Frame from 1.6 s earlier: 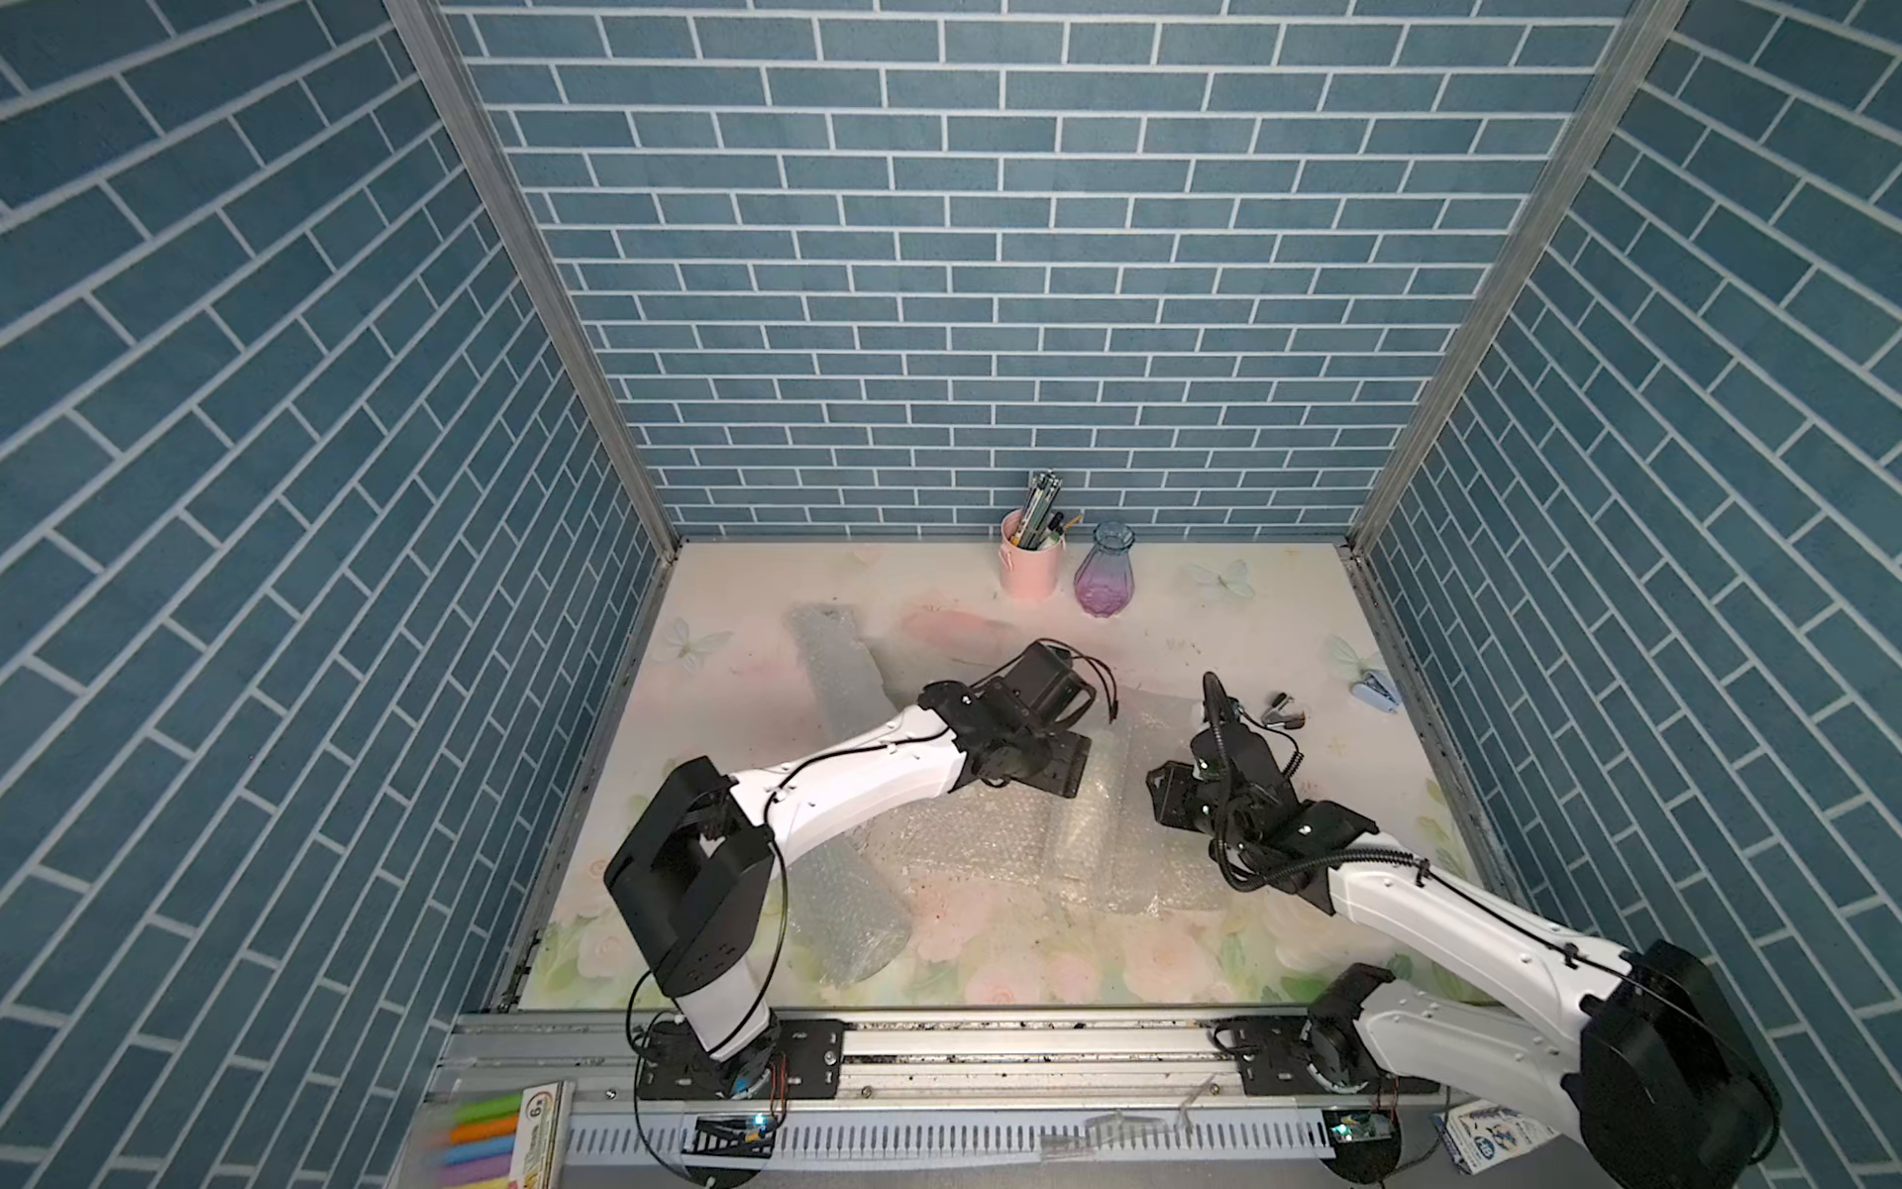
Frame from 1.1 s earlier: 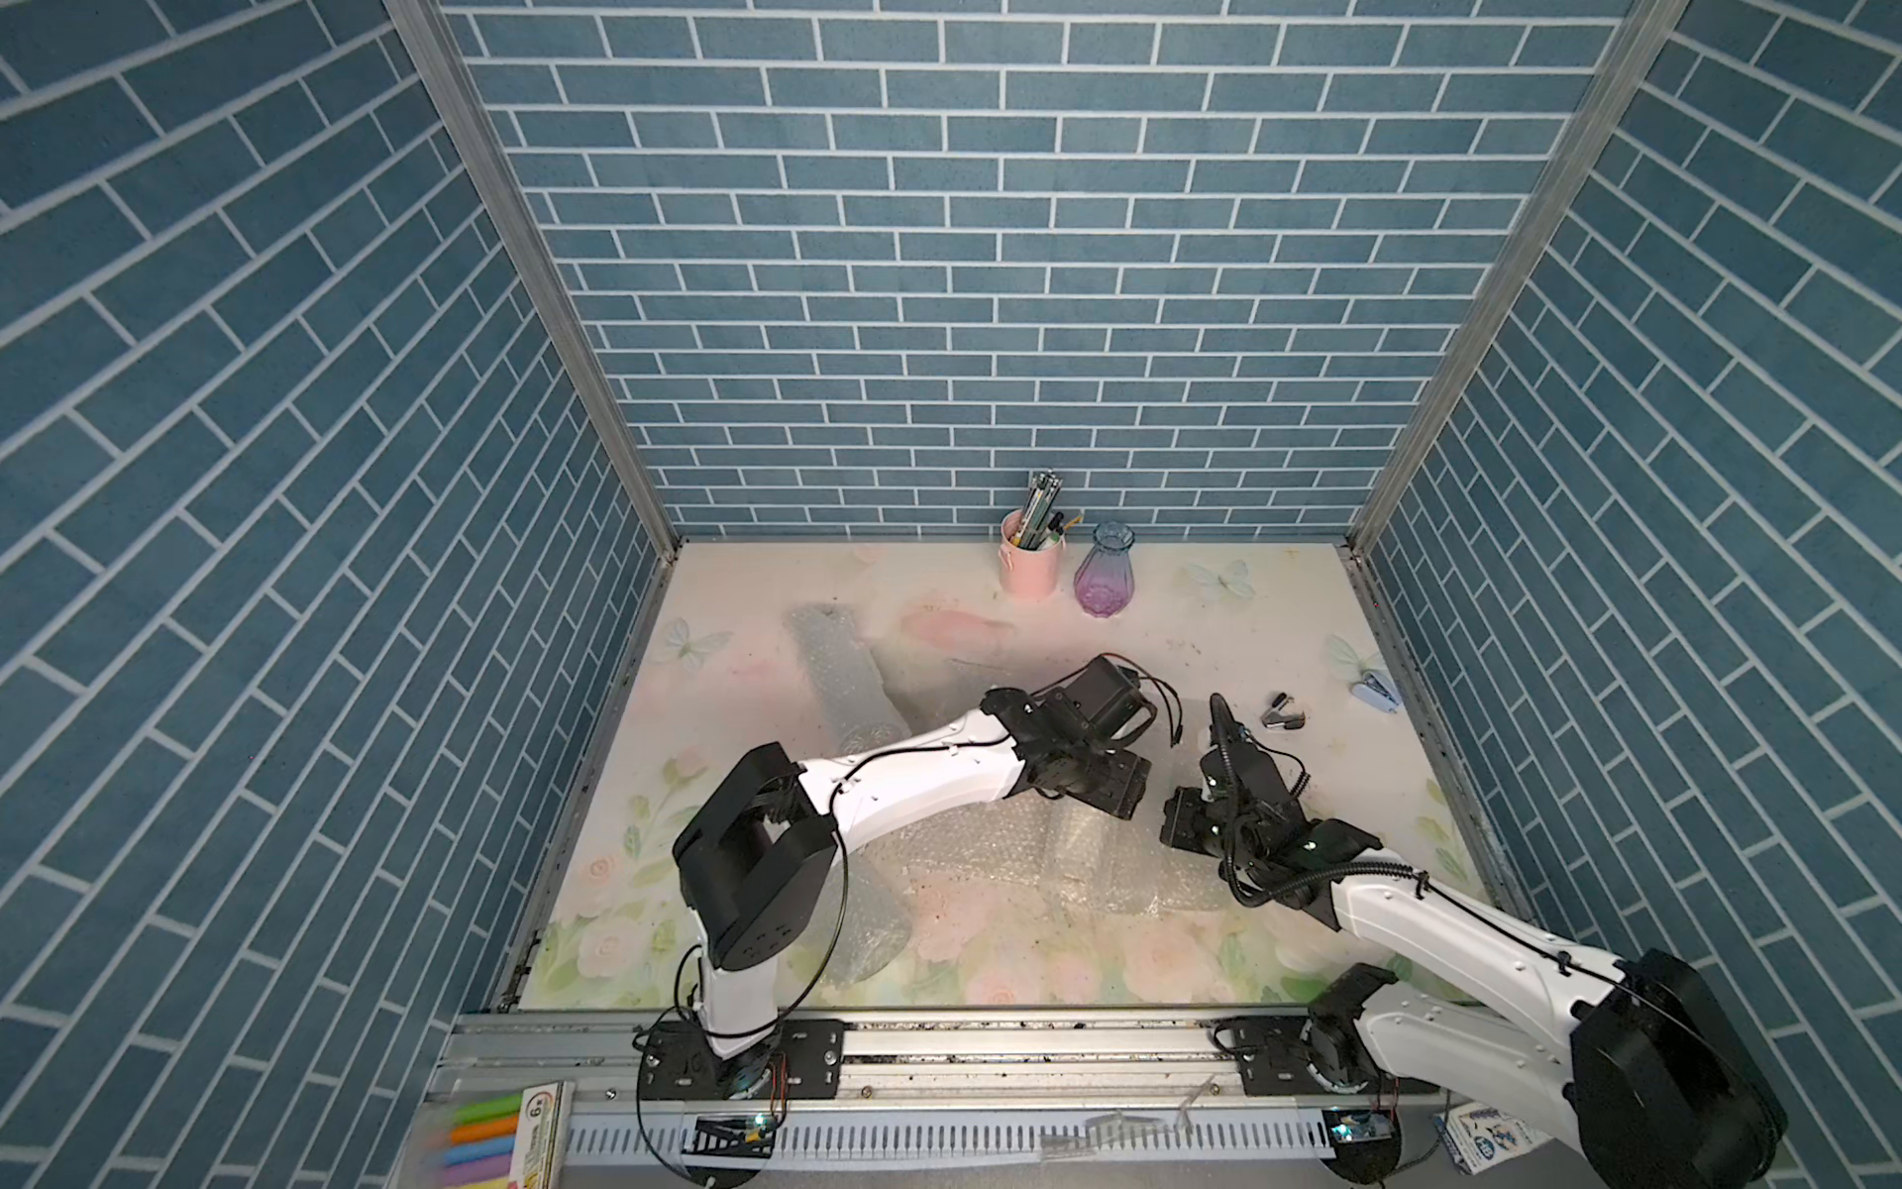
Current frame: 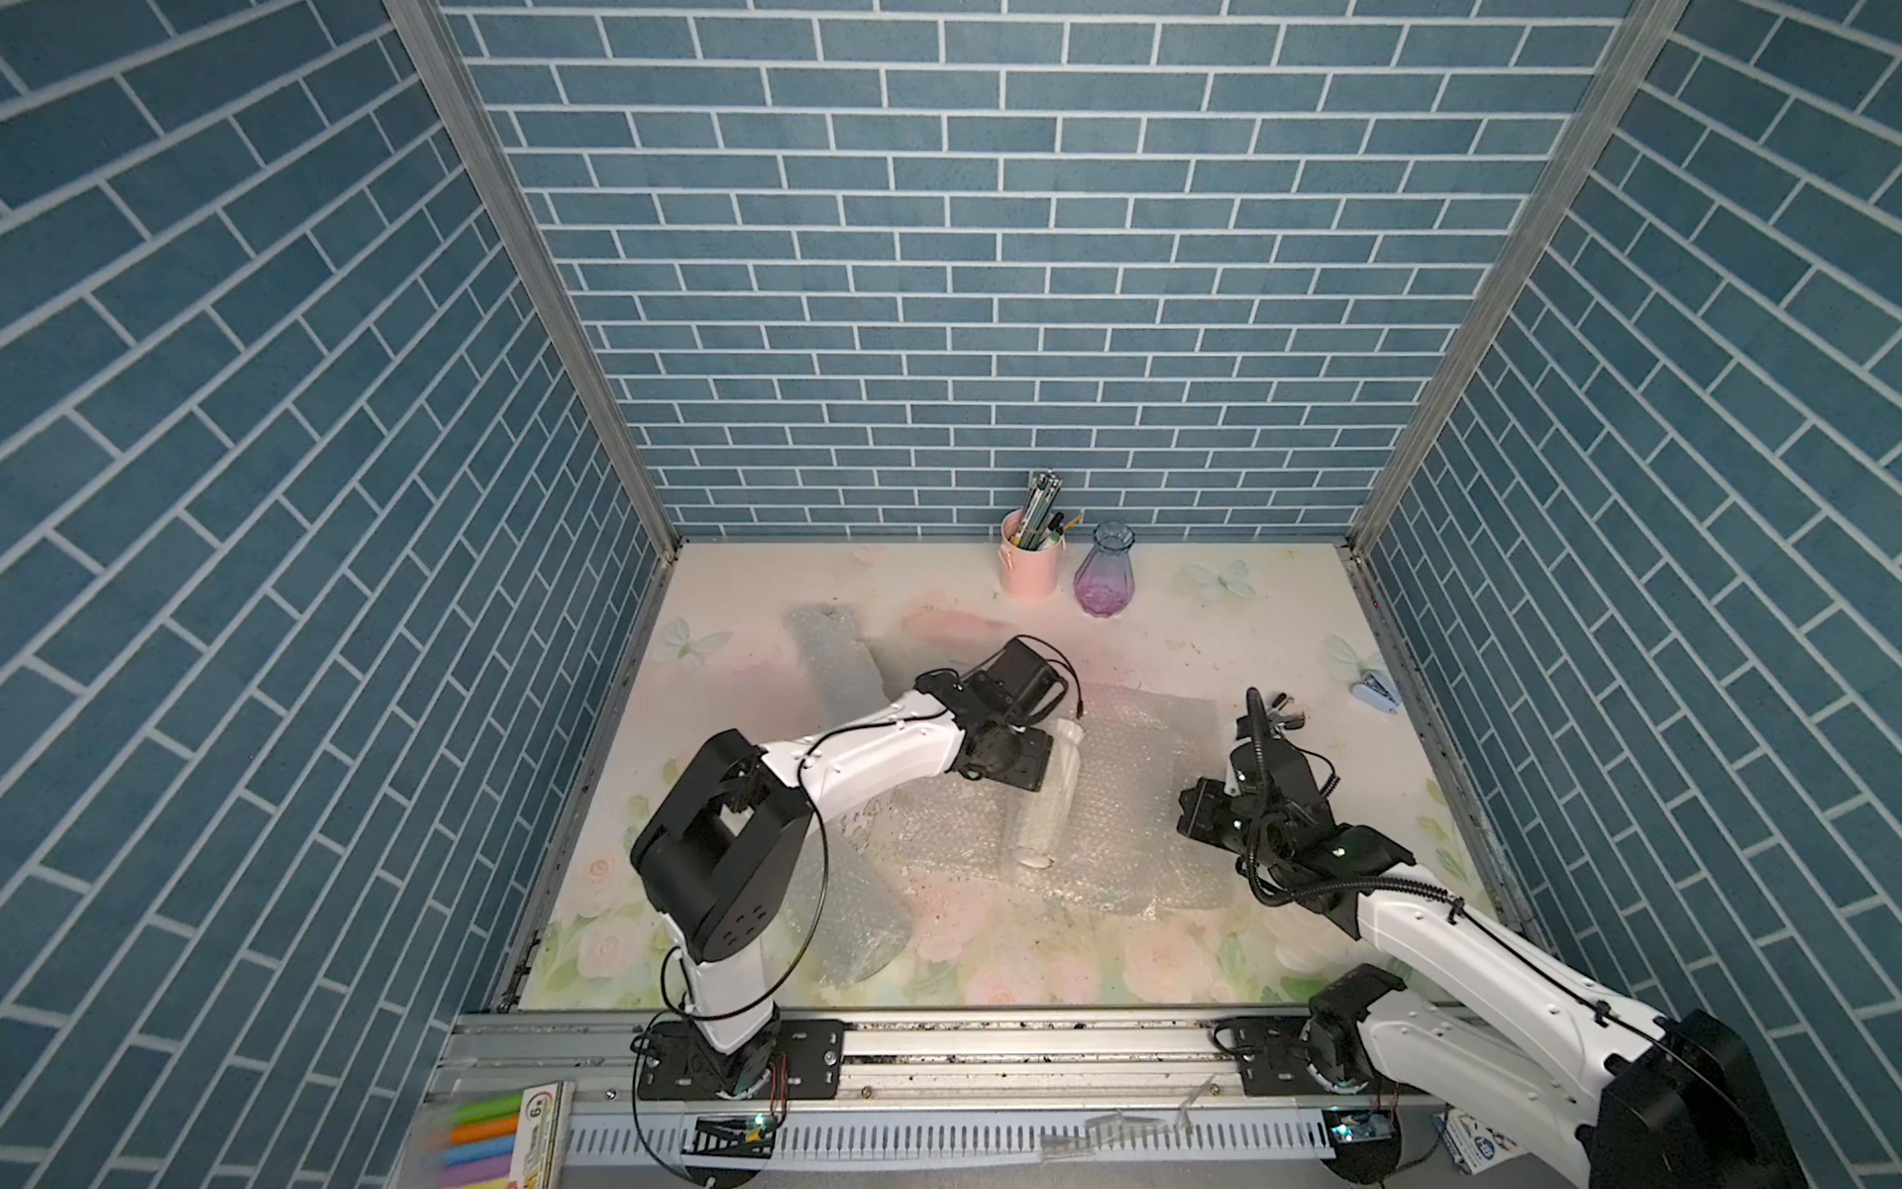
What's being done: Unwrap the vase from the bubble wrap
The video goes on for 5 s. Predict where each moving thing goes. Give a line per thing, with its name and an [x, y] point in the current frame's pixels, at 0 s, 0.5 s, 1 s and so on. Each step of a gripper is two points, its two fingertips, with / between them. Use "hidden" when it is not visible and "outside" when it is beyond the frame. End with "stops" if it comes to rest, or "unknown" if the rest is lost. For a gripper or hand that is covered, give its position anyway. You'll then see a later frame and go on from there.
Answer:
left gripper: [1037, 791]/[1049, 749] [1060, 792]/[1074, 749] [1067, 791]/[1081, 747] [1005, 778]/[1015, 734] [984, 732]/[990, 684] [975, 707]/[981, 657] [969, 729]/[981, 680] [964, 751]/[981, 703] stops
right gripper: [1180, 797]/[1180, 826] [1183, 798]/[1180, 830] [1186, 798]/[1180, 831] [1186, 792]/[1180, 825] [1143, 760]/[1148, 788] [1102, 736]/[1117, 760] [1077, 734]/[1101, 757] [1052, 732]/[1085, 754] [1037, 731]/[1076, 752] stops

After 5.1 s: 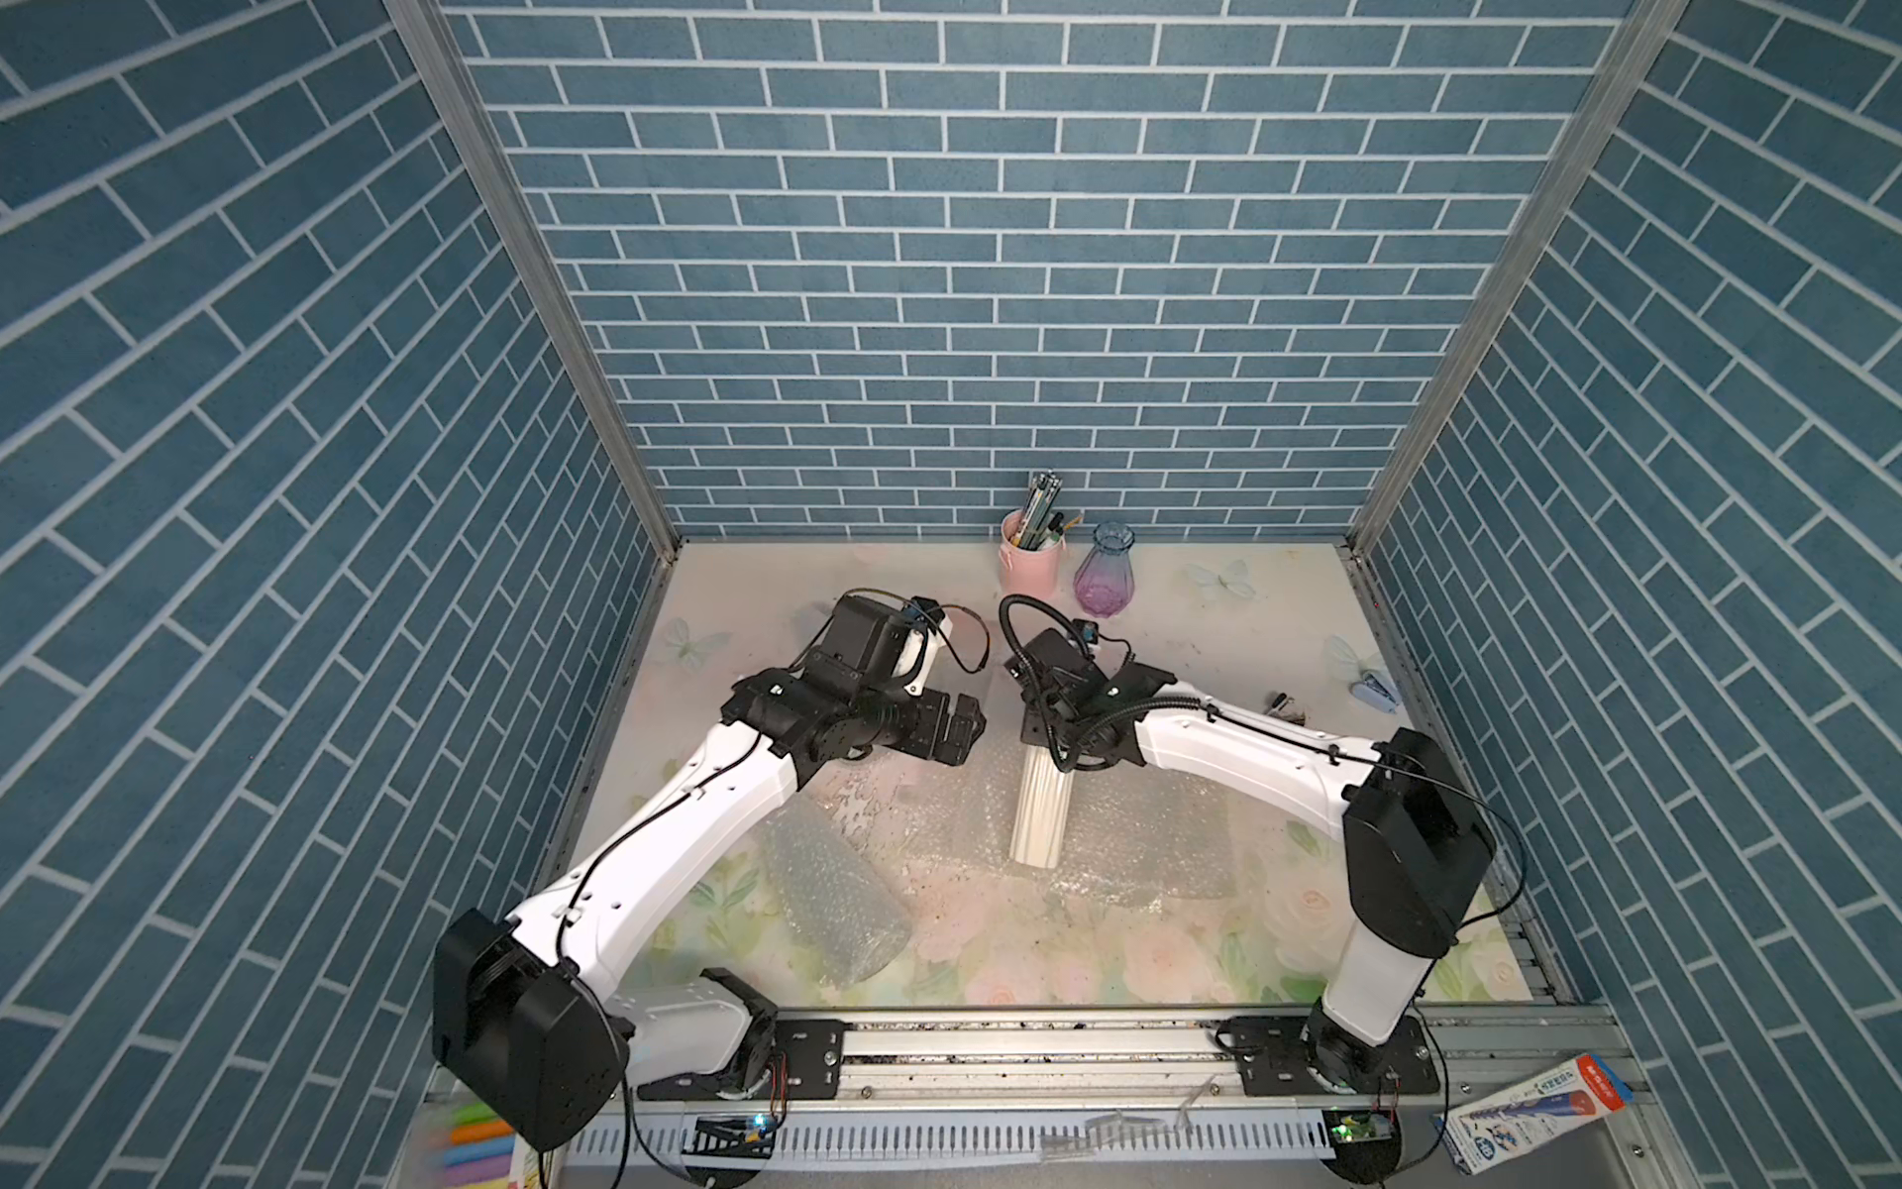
white ribbed vase: [1043, 794] [1043, 786] [1041, 763] [1064, 731] [1095, 696] [1130, 653] [1149, 622] [1157, 599] stops
clear bubble wrap sheet: [1061, 791] [1063, 773] [1066, 753] stops
right gripper: [1025, 740]/[1067, 755] [1020, 748]/[1064, 760] [1015, 742]/[1059, 754] [1037, 715]/[1080, 725] [1068, 680]/[1110, 689] [1106, 634]/[1149, 643] [1126, 605]/[1170, 613] [1136, 587]/[1178, 594] stops

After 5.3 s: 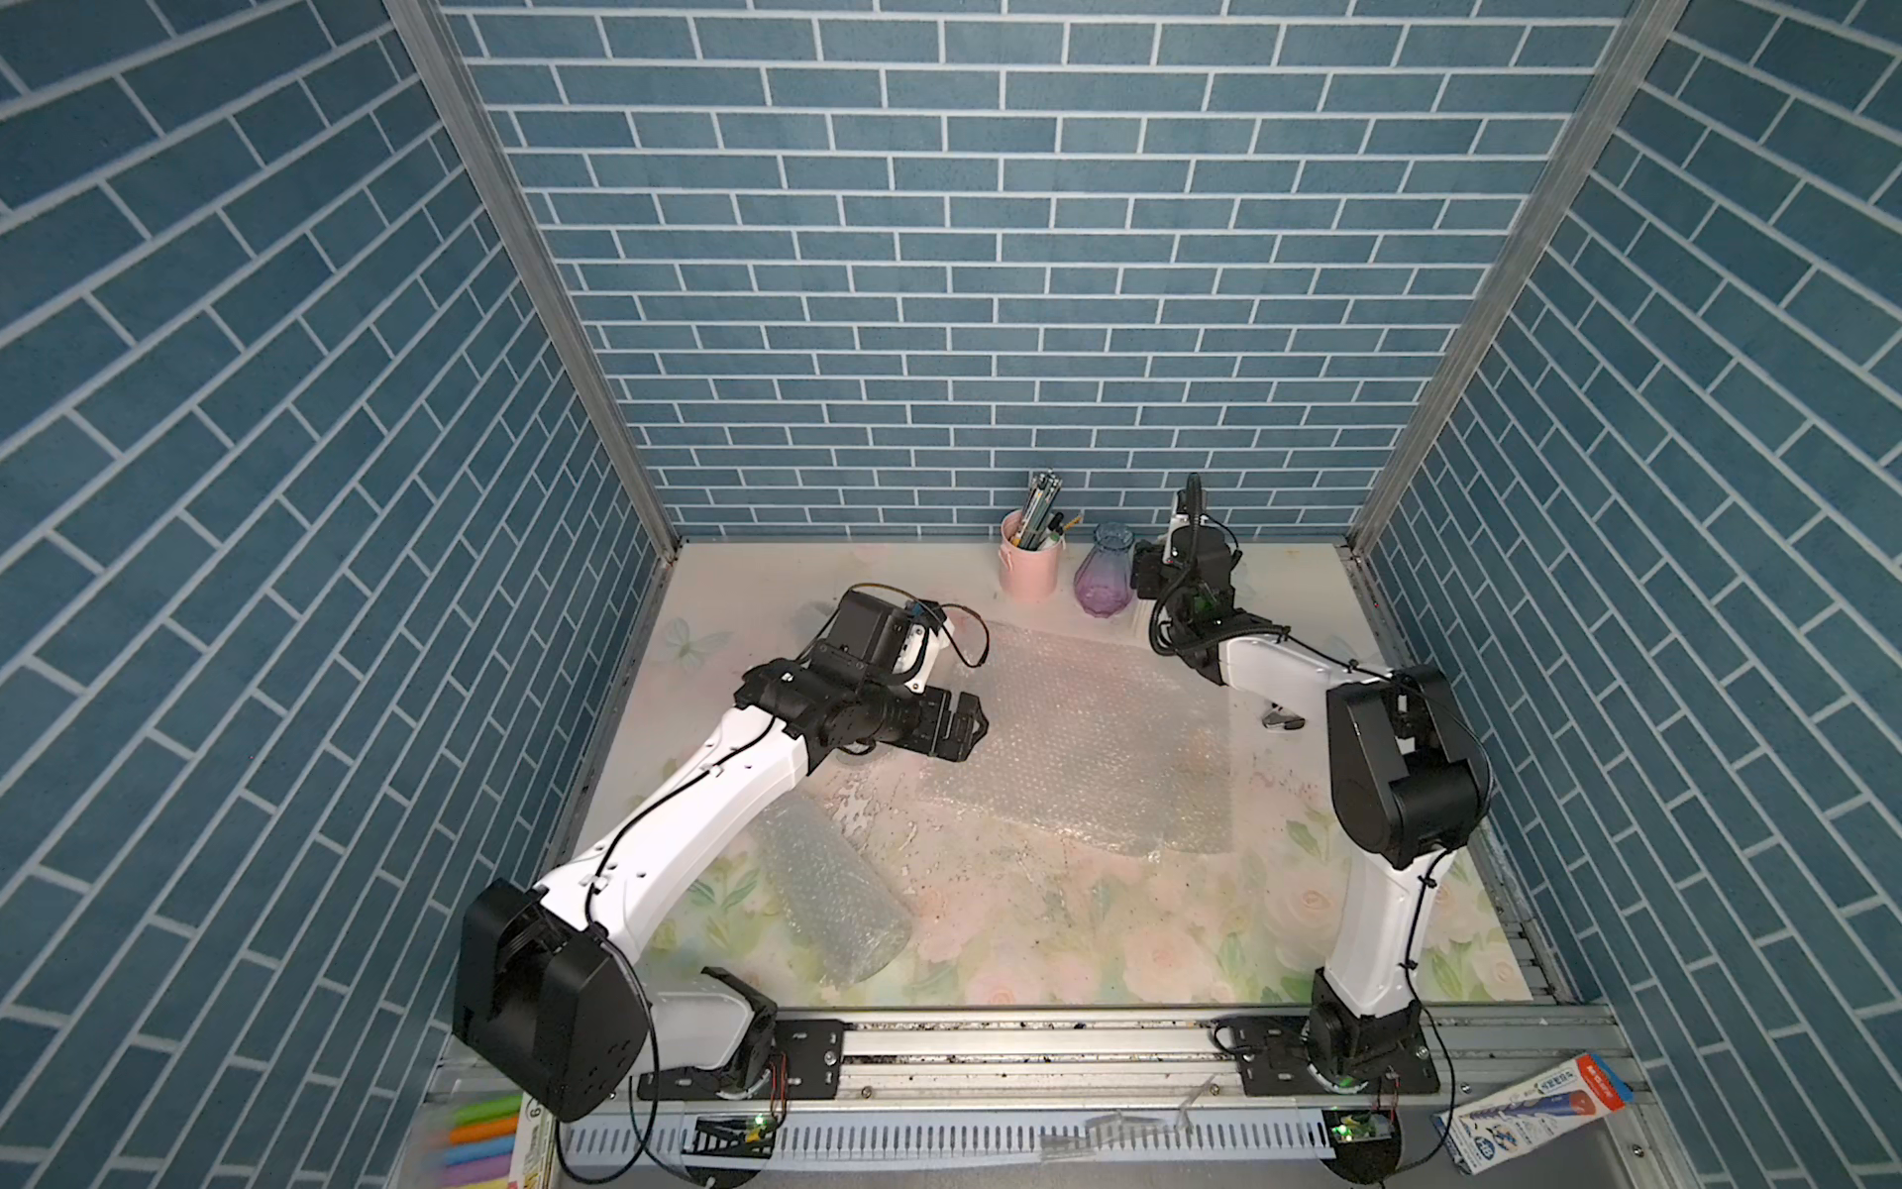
bubble-wrapped grey vase: [844, 681] [844, 681] [844, 681] [844, 681] [844, 681] [844, 681] [848, 685] [848, 689] [846, 692] [844, 696] [915, 720]
left gripper: [966, 758]/[987, 713] [963, 758]/[981, 710] [945, 746]/[960, 699] [903, 699]/[900, 654] [885, 637]/[875, 600] [867, 626]/[852, 592] [868, 636]/[854, 603] [866, 637]/[852, 602] [859, 633]/[846, 597] [853, 630]/[841, 592] [943, 652]/[927, 611]
right gripper: [1132, 577]/[1183, 589] [1138, 574]/[1177, 594] [1168, 600]/[1165, 633] [1091, 678]/[1108, 737] [1067, 722]/[1097, 779] [1052, 741]/[1087, 795] [1047, 747]/[1082, 799] [1052, 740]/[1084, 792] [1059, 728]/[1087, 783] [1067, 716]/[1091, 773] [1106, 709]/[1123, 766]

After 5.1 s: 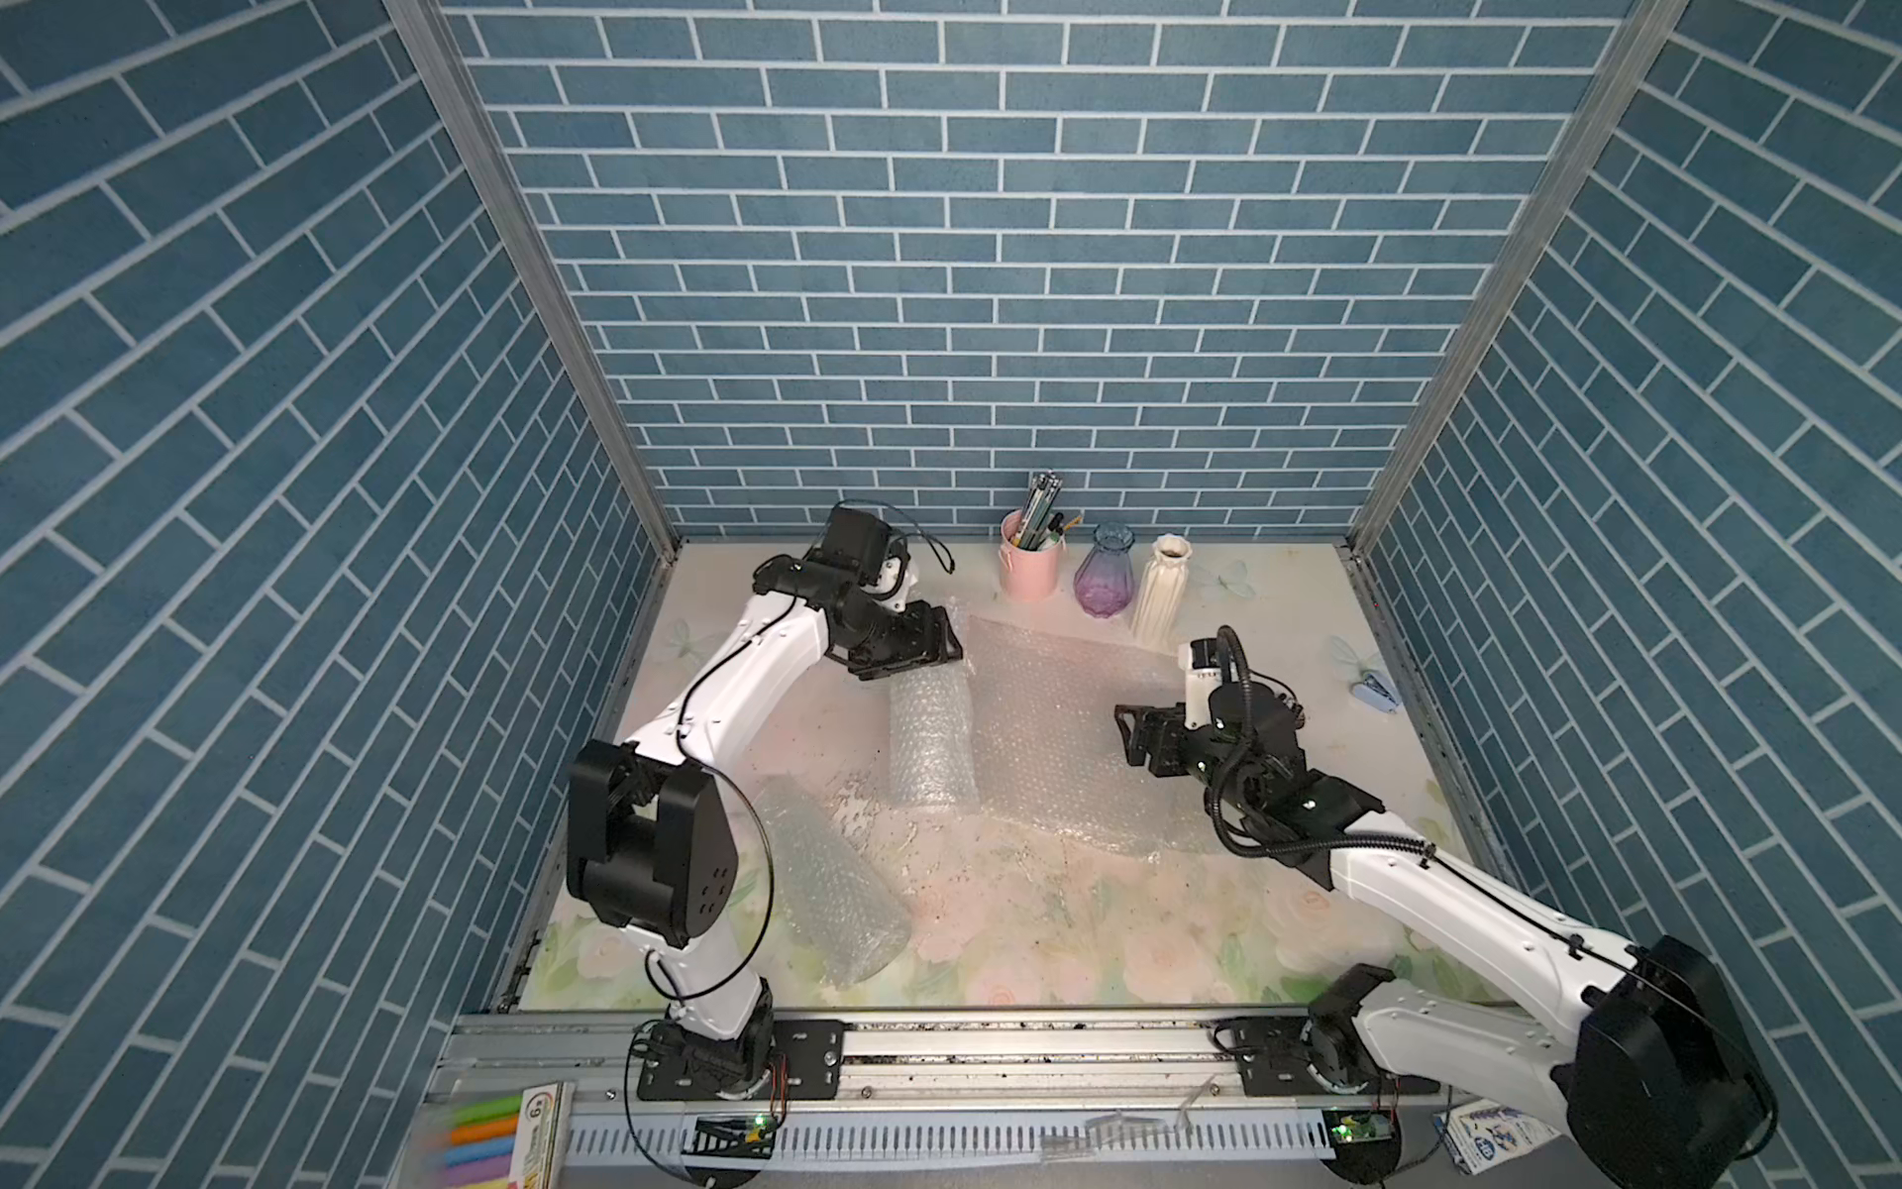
bubble-wrapped grey vase: [930, 725] [985, 740] [1029, 748] stops
left gripper: [963, 657]/[945, 615] [1016, 680]/[1001, 637] [1060, 693]/[1049, 649] [1068, 678]/[1060, 635] [1059, 695]/[1050, 648] [1043, 670]/[1029, 628] [1015, 676]/[1018, 647] [1002, 682]/[1017, 663] stops
right gripper: [1114, 707]/[1129, 764] [1136, 721]/[1147, 774] [1151, 733]/[1161, 783] [1143, 741]/[1155, 788] [1137, 740]/[1149, 785] [1127, 730]/[1141, 776] [1102, 740]/[1125, 792] stops

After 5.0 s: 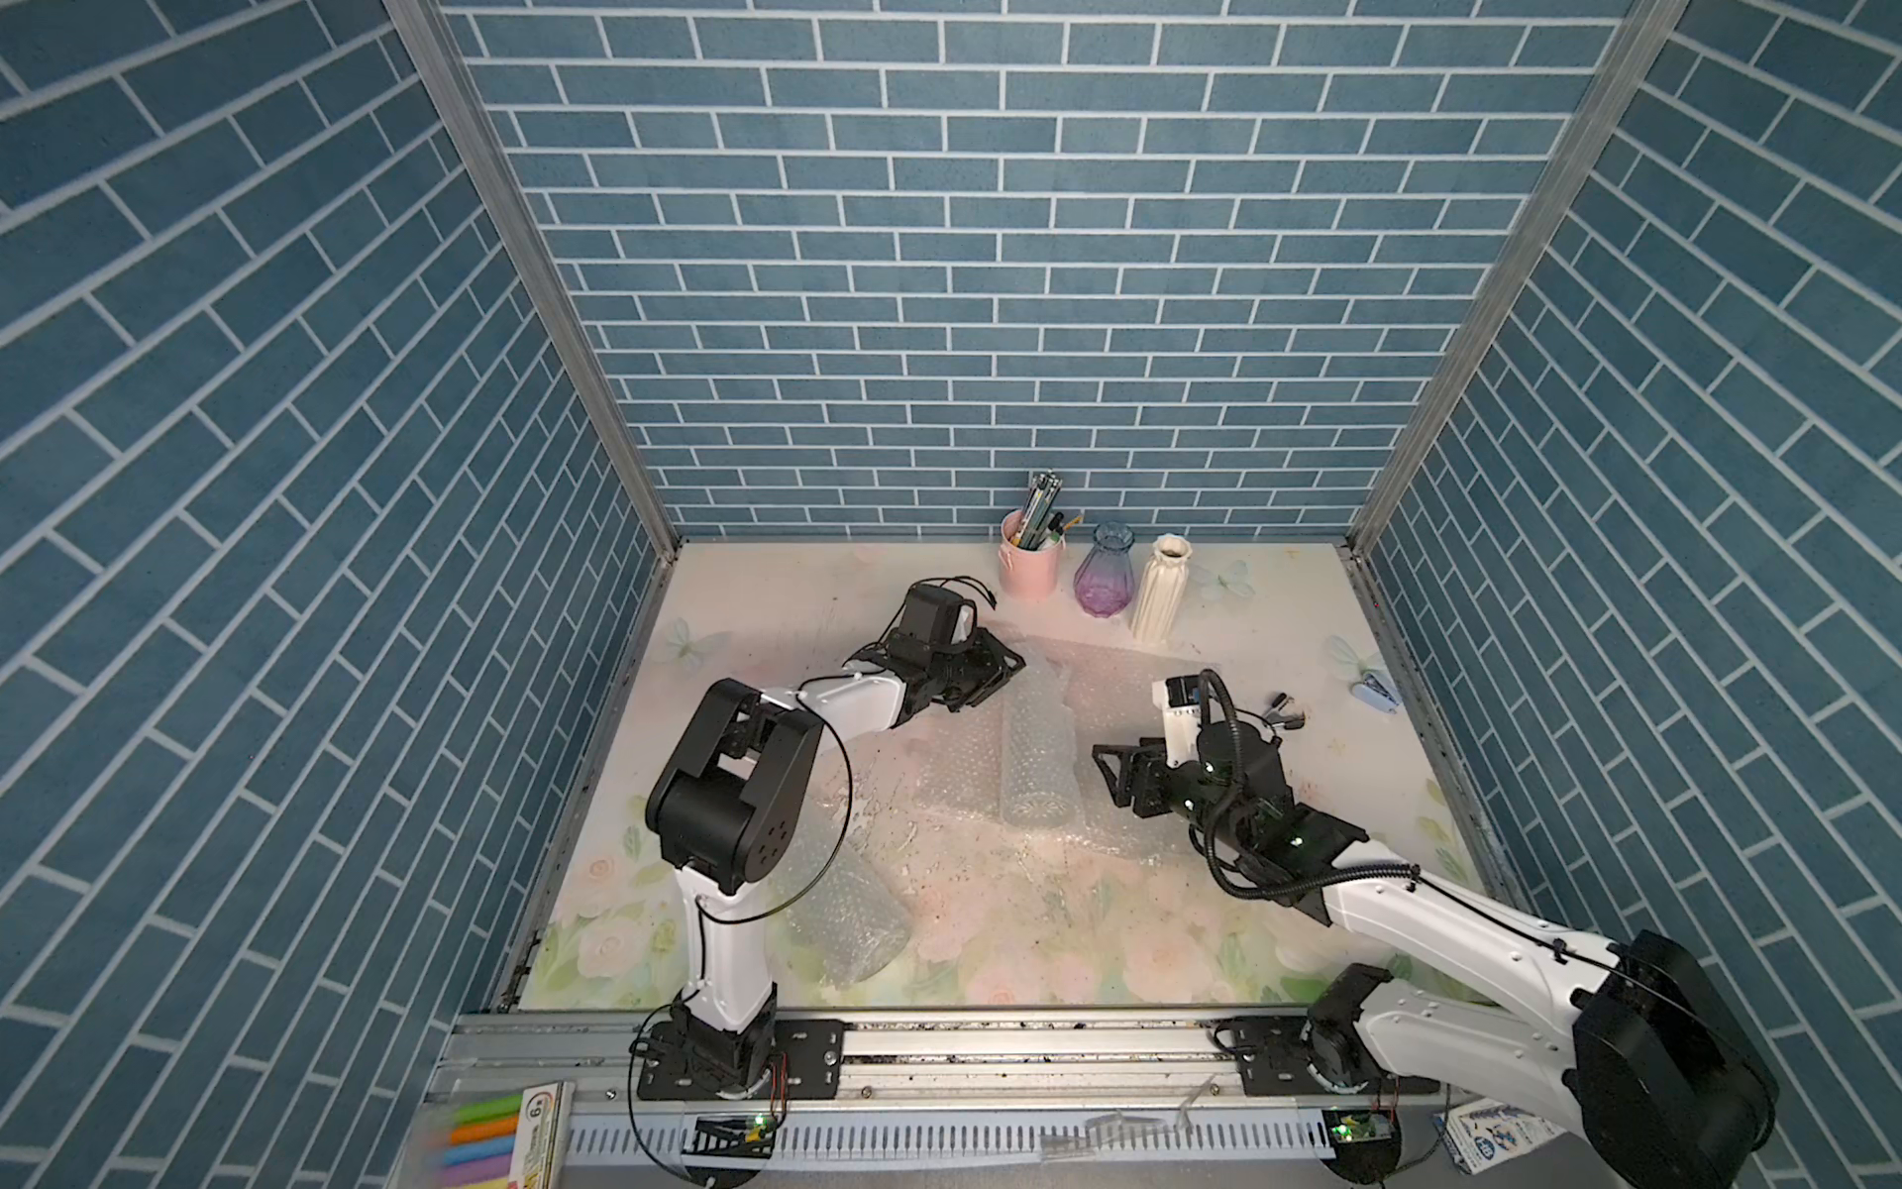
left gripper: [1013, 672]/[1025, 660] [1011, 678]/[1021, 666] [1012, 683]/[1021, 671] [1025, 681]/[1037, 669] [1026, 683]/[1038, 671] [1023, 681]/[1035, 669] [1027, 671]/[1037, 659] [1050, 659]/[1061, 647] [1086, 671]/[1097, 659] [1121, 678]/[1129, 662] [1134, 657]/[1137, 626]

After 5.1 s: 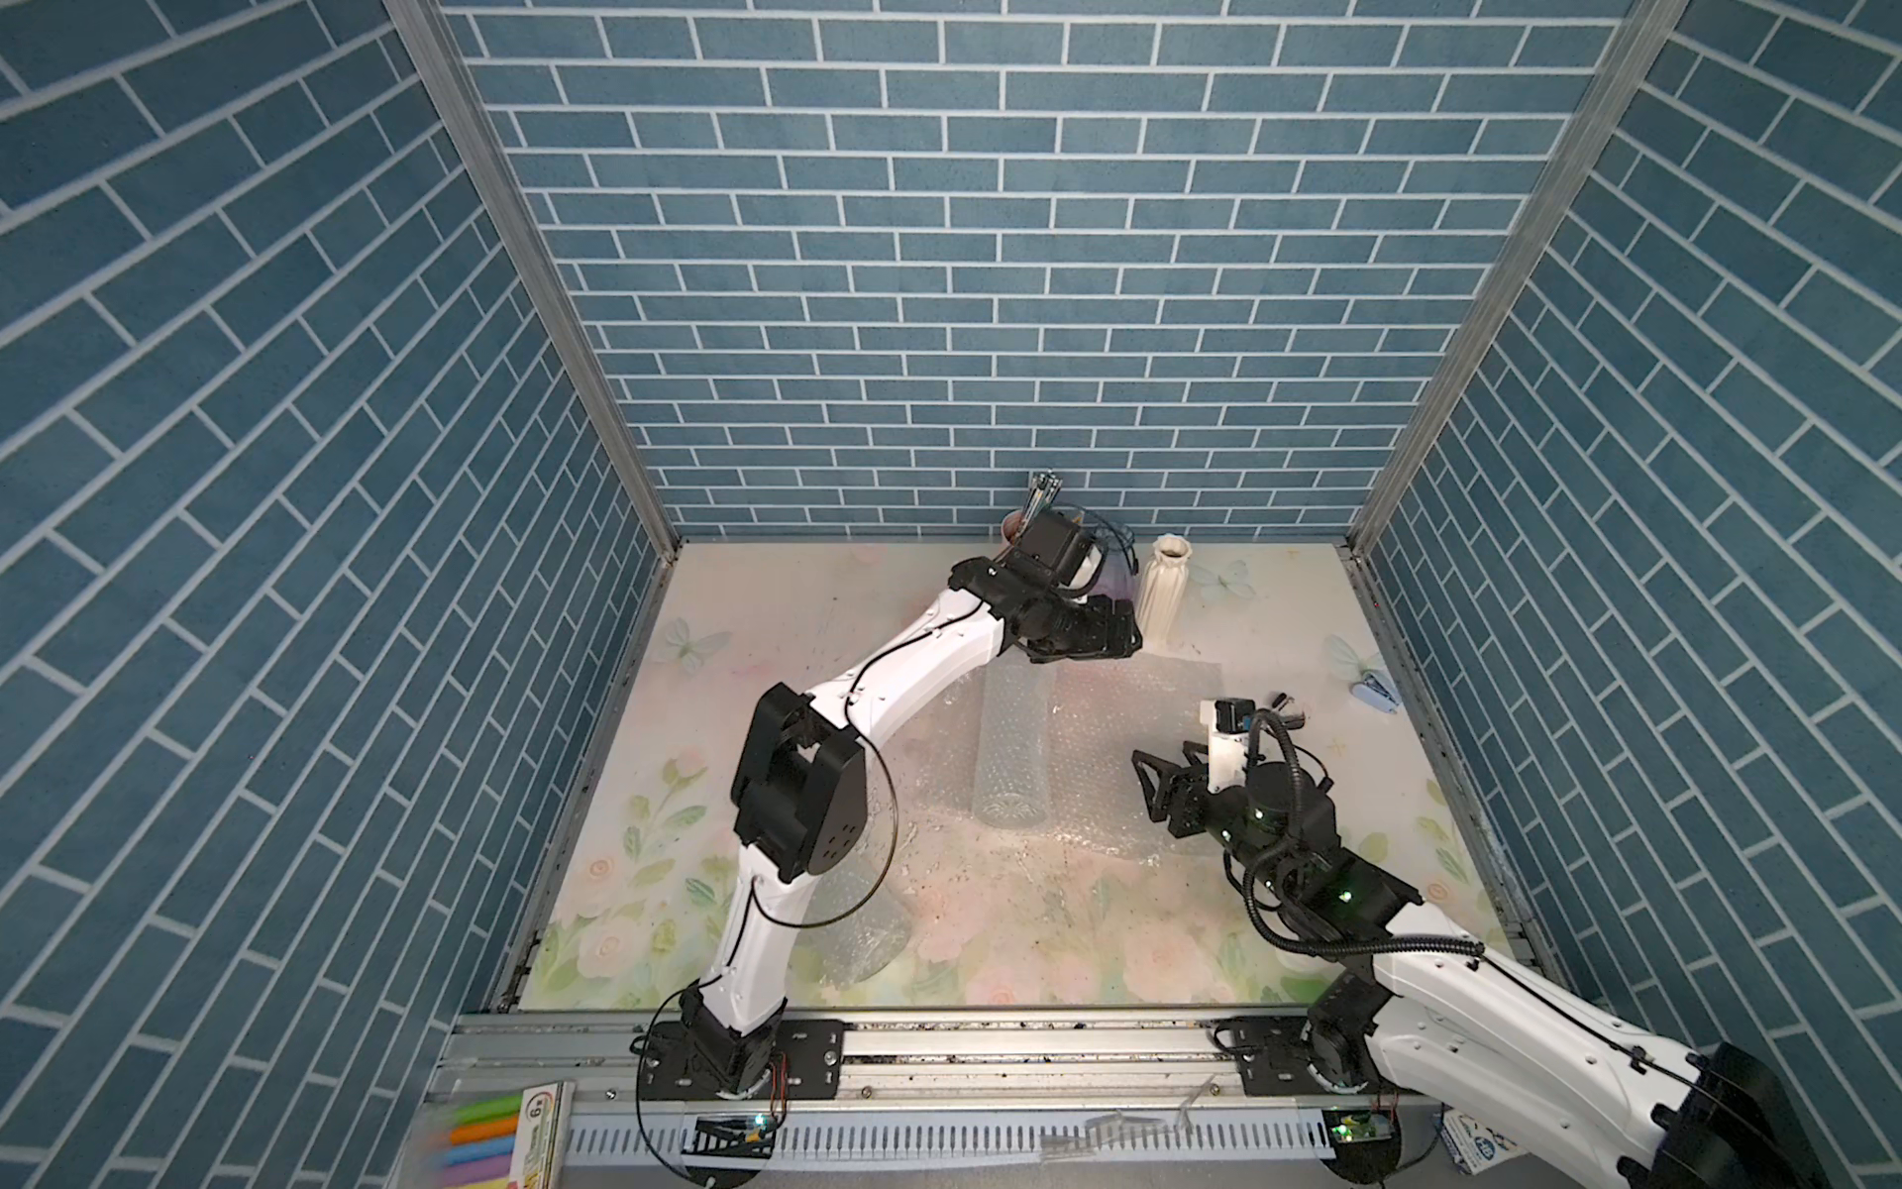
left gripper: [1135, 654]/[1138, 621] [1041, 720]/[1040, 682] [972, 779]/[969, 734] [976, 779]/[972, 741] [981, 779]/[975, 743] [987, 777]/[982, 743] [1003, 770]/[1000, 740] [1024, 770]/[1019, 744] [1030, 772]/[1029, 748] stops
right gripper: [1132, 752]/[1153, 820] [1102, 732]/[1130, 801] [1073, 716]/[1108, 785] [1055, 746]/[1083, 800] [1039, 743]/[1062, 790] [1039, 743]/[1059, 790] [1062, 757]/[1078, 802] [1073, 755]/[1085, 800] [1075, 755]/[1087, 802] [1069, 755]/[1088, 803] [1055, 753]/[1078, 800]

